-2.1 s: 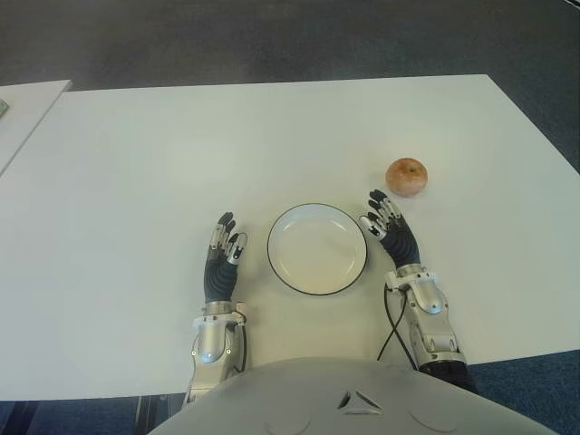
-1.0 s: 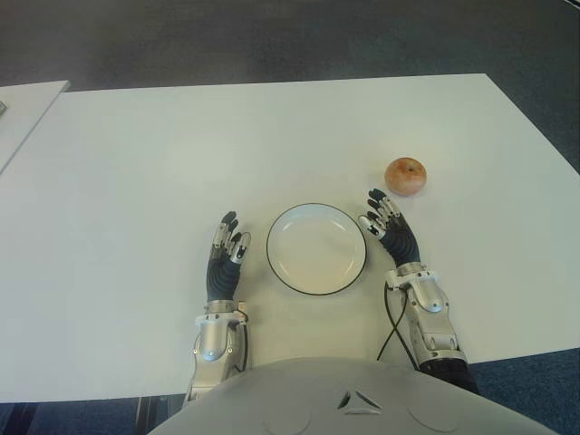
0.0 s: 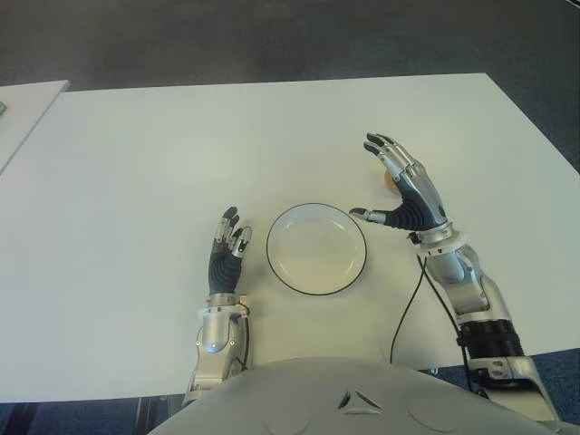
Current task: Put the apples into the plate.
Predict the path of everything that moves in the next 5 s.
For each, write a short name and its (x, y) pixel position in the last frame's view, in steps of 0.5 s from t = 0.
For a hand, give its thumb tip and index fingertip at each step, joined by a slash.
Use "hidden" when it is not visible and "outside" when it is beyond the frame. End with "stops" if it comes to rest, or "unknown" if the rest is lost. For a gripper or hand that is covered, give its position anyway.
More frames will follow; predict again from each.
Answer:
right robot hand: (350, 212)/(364, 143) (358, 203)/(362, 130) (369, 188)/(371, 124) (376, 186)/(379, 131) (381, 184)/(385, 137) (379, 184)/(384, 138) (372, 187)/(377, 144) (364, 191)/(370, 150) (361, 192)/(370, 153) (363, 189)/(374, 150) (366, 186)/(378, 148)

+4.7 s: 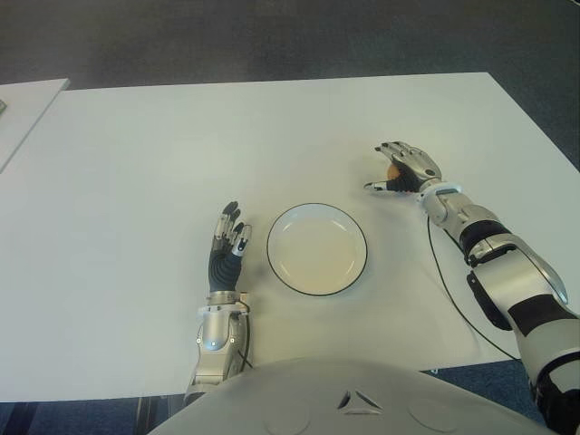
right robot hand: (364, 188)/(375, 149) (367, 184)/(380, 147) (370, 181)/(385, 145) (372, 179)/(390, 144) (371, 179)/(389, 144) (372, 180)/(388, 145) (374, 183)/(390, 145) (379, 188)/(393, 159) (380, 189)/(396, 164) stops

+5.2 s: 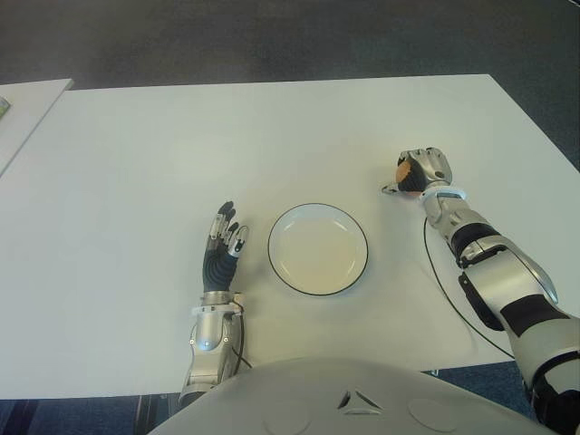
red-yellow apple: (416, 177) (411, 166) (396, 148) (372, 141) (334, 169) (313, 200) (312, 221) (315, 234) (319, 242) (320, 244) (319, 247)
right robot hand: (382, 190)/(398, 164) (377, 180)/(392, 153) (361, 166)/(375, 133) (339, 164)/(349, 127) (310, 198)/(308, 158) (301, 238)/(286, 197) (307, 261)/(285, 223) (316, 275)/(288, 240) (325, 282)/(294, 250) (328, 285)/(297, 253) (323, 296)/(273, 248)

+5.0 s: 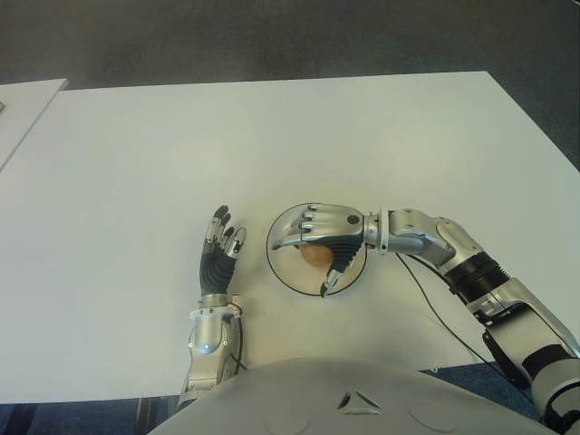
red-yellow apple: (319, 247) (330, 256) (316, 247) (304, 245) stops
left robot hand: (244, 228)/(222, 207) (243, 230)/(221, 210) (243, 232)/(221, 211) (243, 232)/(221, 211) (243, 232)/(221, 210) (242, 230)/(221, 208) (242, 229)/(220, 207) (240, 228)/(221, 206) (234, 227)/(216, 206) (227, 227)/(208, 206) (227, 228)/(208, 208)
right robot hand: (323, 296)/(273, 248) (322, 298)/(272, 251) (322, 299)/(272, 251) (321, 298)/(271, 250) (318, 283)/(273, 235) (316, 247)/(281, 198) (316, 209)/(293, 162) (361, 155)/(346, 131) (399, 161)/(384, 150) (407, 177)/(394, 167) (402, 184)/(390, 171)

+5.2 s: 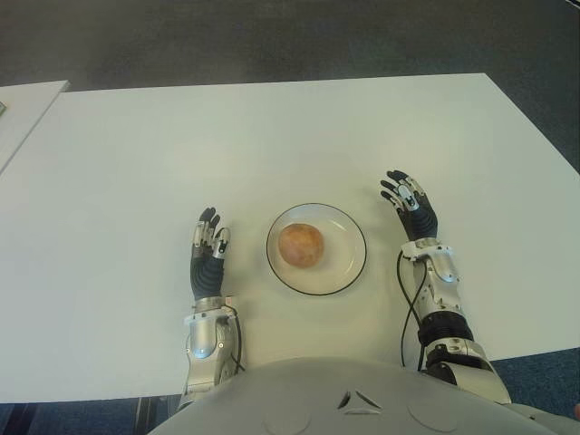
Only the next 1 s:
left robot hand: (227, 228)/(208, 208) (240, 234)/(220, 214) (250, 236)/(229, 216)
right robot hand: (401, 186)/(389, 172) (385, 196)/(388, 172) (366, 205)/(374, 176)

